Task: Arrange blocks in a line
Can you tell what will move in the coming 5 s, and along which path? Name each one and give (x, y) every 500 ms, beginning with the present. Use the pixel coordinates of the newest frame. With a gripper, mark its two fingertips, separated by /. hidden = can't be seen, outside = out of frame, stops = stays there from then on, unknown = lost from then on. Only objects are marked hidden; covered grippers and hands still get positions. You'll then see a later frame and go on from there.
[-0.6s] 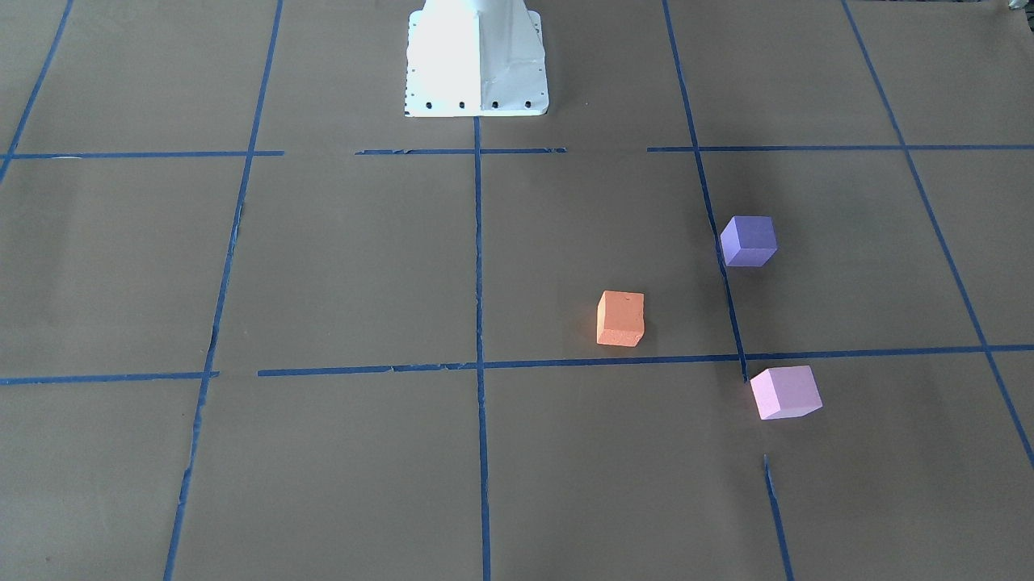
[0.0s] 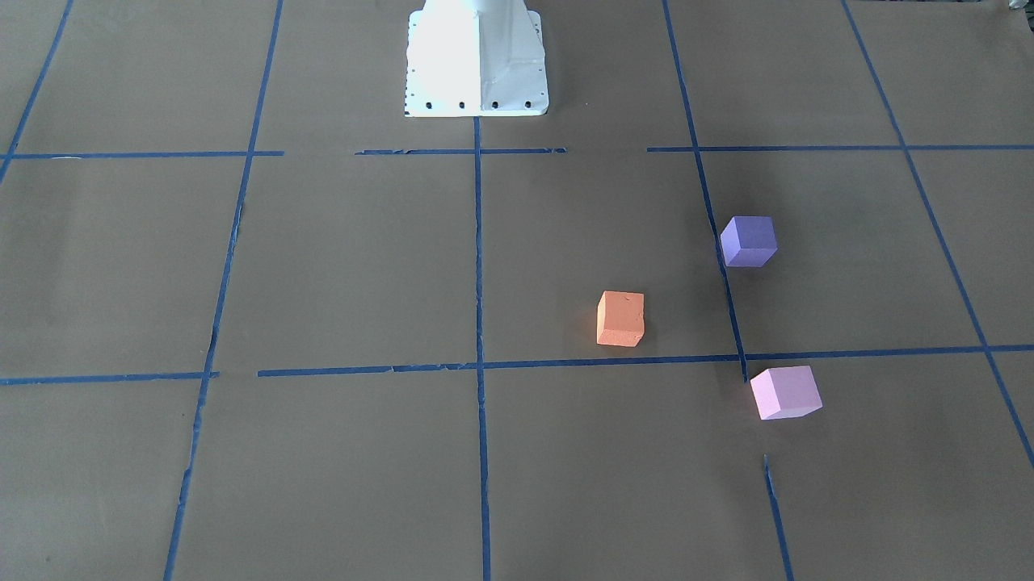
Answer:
orange block: (620, 318) (620, 318) (620, 318) (620, 318) (620, 318) (620, 318) (623, 318) (644, 317) (665, 316) (689, 314) (753, 304)
robot's left gripper: outside outside/(967, 263) (782, 296)/(717, 288) (664, 287)/(604, 280) (665, 306)/(604, 301) (657, 318)/(599, 313) (644, 324)/(587, 317) (639, 326)/(589, 320) (649, 332)/(612, 326) (718, 321)/(682, 314) (797, 304)/(761, 298)

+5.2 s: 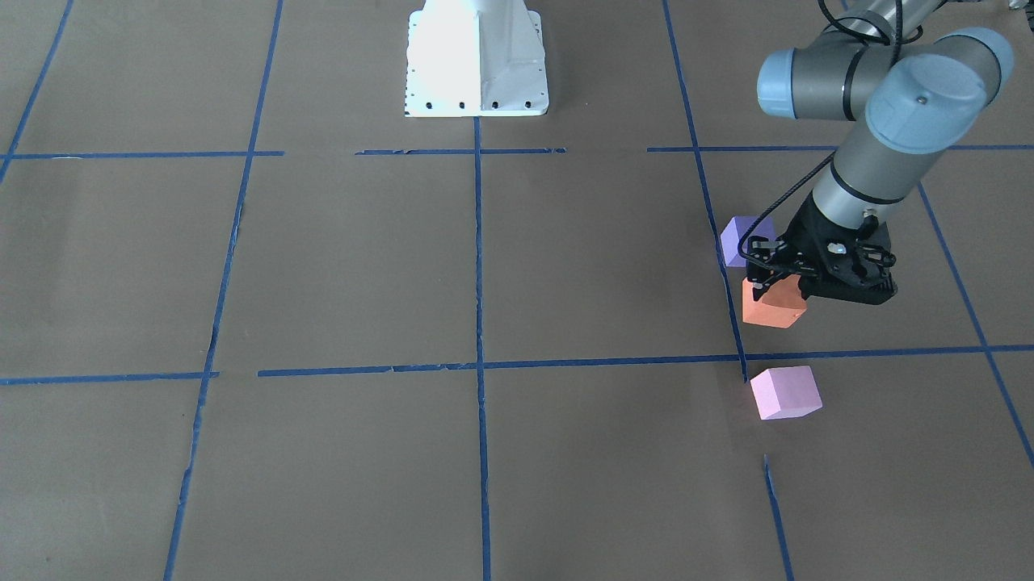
robot's left gripper: (803, 296)/(770, 291) (801, 307)/(771, 303) (792, 320)/(763, 317) (784, 320)/(755, 318) (781, 322)/(752, 320) (789, 322)/(747, 319) (799, 321)/(744, 317) (832, 309)/(772, 303) (1002, 302)/(932, 286) outside outside

